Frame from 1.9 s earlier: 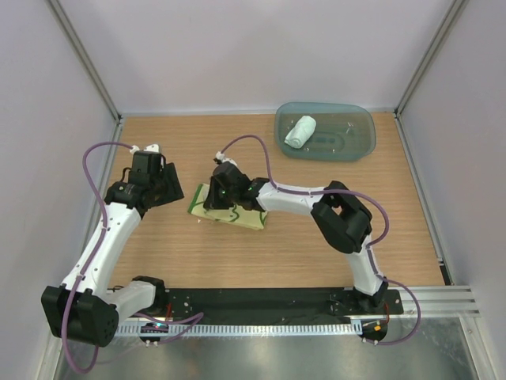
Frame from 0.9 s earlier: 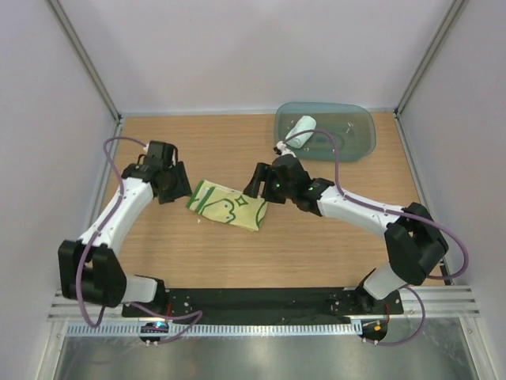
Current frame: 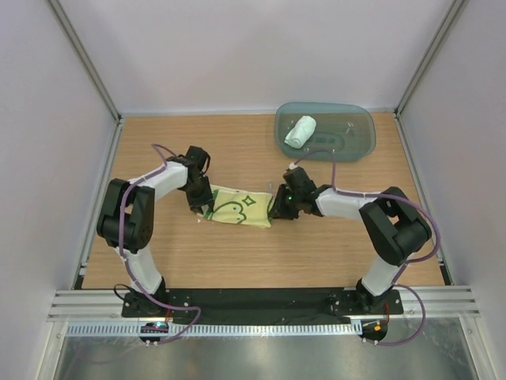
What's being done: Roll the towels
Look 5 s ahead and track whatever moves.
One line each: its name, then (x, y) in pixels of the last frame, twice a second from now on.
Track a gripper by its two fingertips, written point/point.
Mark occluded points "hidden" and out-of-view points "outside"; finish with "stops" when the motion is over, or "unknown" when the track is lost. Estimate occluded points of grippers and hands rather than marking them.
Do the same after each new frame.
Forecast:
robot's left gripper: (205, 213)/(213, 210) (213, 217)/(226, 212) (212, 209)/(220, 207) (213, 206)/(217, 205) (216, 204)/(216, 204) (218, 192)/(218, 192) (218, 184)/(218, 184) (209, 191)/(216, 189) (207, 189)/(215, 187) (214, 200)/(221, 199) (211, 202)/(220, 200)
robot's right gripper: (270, 215)/(274, 216) (289, 203)/(302, 206) (285, 201)/(298, 205) (284, 204)/(298, 207) (285, 206)/(298, 209) (285, 206)/(298, 210) (285, 207)/(298, 210) (285, 208)/(298, 211) (284, 211)/(297, 214) stops

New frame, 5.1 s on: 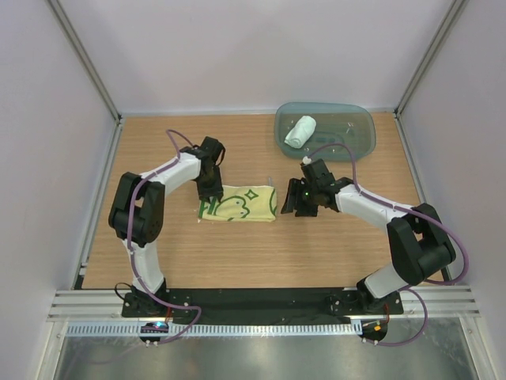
yellow towel with green pattern: (238, 203) (236, 203) (235, 203) (235, 203) (236, 203) (237, 204) (242, 206) (249, 209) stops
robot's left gripper: (212, 202)/(219, 201) (212, 198)/(213, 198) (206, 201)/(208, 200) (199, 202)/(210, 200) (207, 215)/(216, 213) (208, 214)/(216, 212) (212, 213)/(220, 212) (211, 195)/(219, 195) (207, 175)/(237, 177) (251, 211)/(275, 223) (266, 223)/(286, 237)
robot's right gripper: (282, 212)/(295, 215) (282, 212)/(295, 215) (263, 203)/(274, 205) (253, 207)/(256, 208) (261, 223)/(264, 225) (253, 209)/(255, 210) (264, 200)/(265, 202) (273, 207)/(275, 211) (289, 176)/(297, 178) (317, 198)/(329, 203) (322, 204)/(336, 210)

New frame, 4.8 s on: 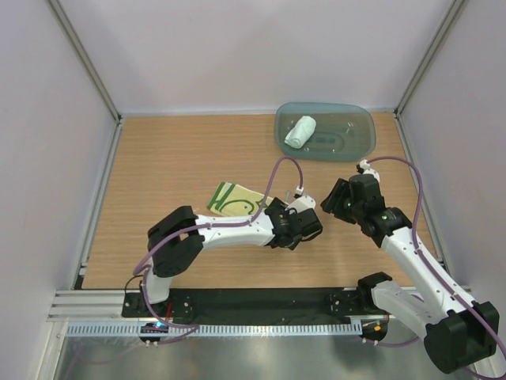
robot's left gripper: (266, 221)/(287, 235) (267, 226)/(283, 237) (274, 227)/(279, 231) (273, 229)/(273, 229) (276, 230)/(276, 230) (275, 228)/(275, 228) (274, 228)/(274, 228) (260, 225)/(260, 225) (256, 230)/(256, 230) (252, 228)/(256, 227) (230, 216)/(240, 217)
robot's right gripper: (322, 204)/(336, 210) (321, 205)/(335, 211) (320, 207)/(334, 212) (300, 210)/(319, 220) (278, 210)/(292, 220) (282, 210)/(284, 211) (295, 193)/(311, 197) (284, 191)/(297, 194) (264, 207)/(269, 208) stops

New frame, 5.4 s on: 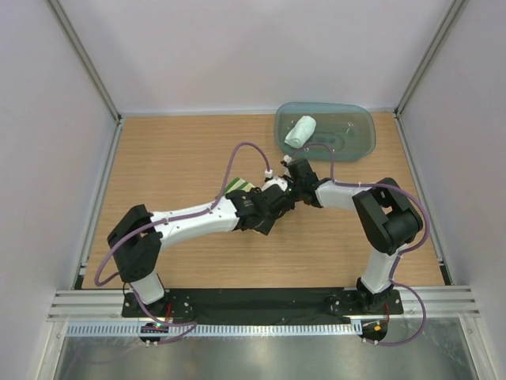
yellow towel with green pattern: (252, 204) (252, 202) (252, 200) (255, 200) (255, 214) (256, 218) (257, 220) (253, 219) (249, 218) (245, 217) (242, 217)
robot's left gripper: (249, 217)/(264, 224) (258, 220)/(272, 229) (253, 217)/(266, 223) (257, 215)/(260, 216) (262, 230)/(264, 230) (272, 228)/(274, 228) (267, 227)/(268, 225) (263, 229)/(264, 228) (259, 228)/(260, 227) (255, 227)/(258, 225) (249, 227)/(257, 224)
robot's right gripper: (264, 208)/(267, 209) (264, 208)/(267, 208) (262, 204)/(265, 205) (266, 200)/(271, 201) (289, 191)/(302, 193) (295, 203)/(310, 206) (286, 213)/(299, 216) (274, 219)/(282, 221) (264, 215)/(268, 217) (259, 212)/(262, 214) (255, 211)/(259, 213)

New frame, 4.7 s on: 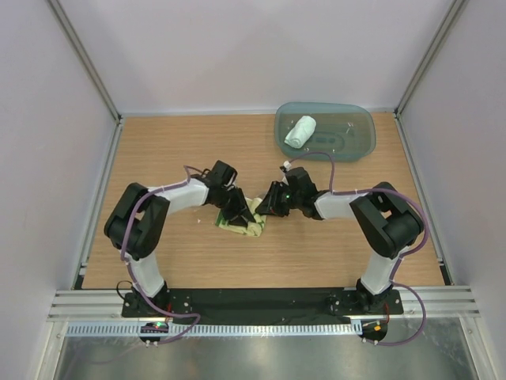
robot's left gripper: (249, 226)/(255, 222) (248, 227)/(260, 227) (250, 229)/(262, 230) (256, 229)/(257, 229) (257, 231)/(257, 231) (253, 231)/(253, 231) (249, 228)/(249, 228) (233, 224)/(242, 220) (238, 221)/(251, 223) (248, 230)/(262, 235) (251, 229)/(267, 233)
robot's right gripper: (256, 211)/(260, 212) (255, 211)/(259, 213) (256, 212)/(260, 213) (256, 212)/(260, 213) (264, 199)/(278, 204) (261, 215)/(274, 220) (252, 220)/(259, 222) (252, 219)/(252, 219) (251, 218)/(252, 218) (255, 223)/(255, 223) (260, 221)/(260, 221)

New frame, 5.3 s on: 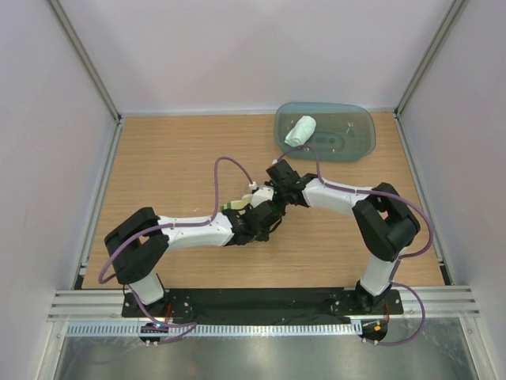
yellow towel with green pattern: (244, 211) (244, 213) (244, 217) hidden hidden (241, 224) (240, 225) (254, 233) (268, 241) (274, 245) (276, 247)
robot's left gripper: (257, 228)/(264, 230) (261, 229)/(264, 229) (249, 233)/(261, 236) (232, 234)/(245, 238) (222, 223)/(238, 227) (195, 215)/(209, 211) (190, 221)/(203, 216) (191, 221)/(204, 217) (196, 222)/(207, 218) (219, 222)/(232, 219) (254, 237)/(268, 238)
robot's right gripper: (257, 218)/(257, 218) (255, 218)/(255, 218) (249, 224)/(251, 225) (245, 230)/(250, 232) (250, 224)/(262, 227) (224, 213)/(239, 212) (223, 224)/(238, 221) (234, 221)/(234, 221) (273, 231)/(273, 231) (293, 252)/(306, 254) (304, 245)/(319, 248)

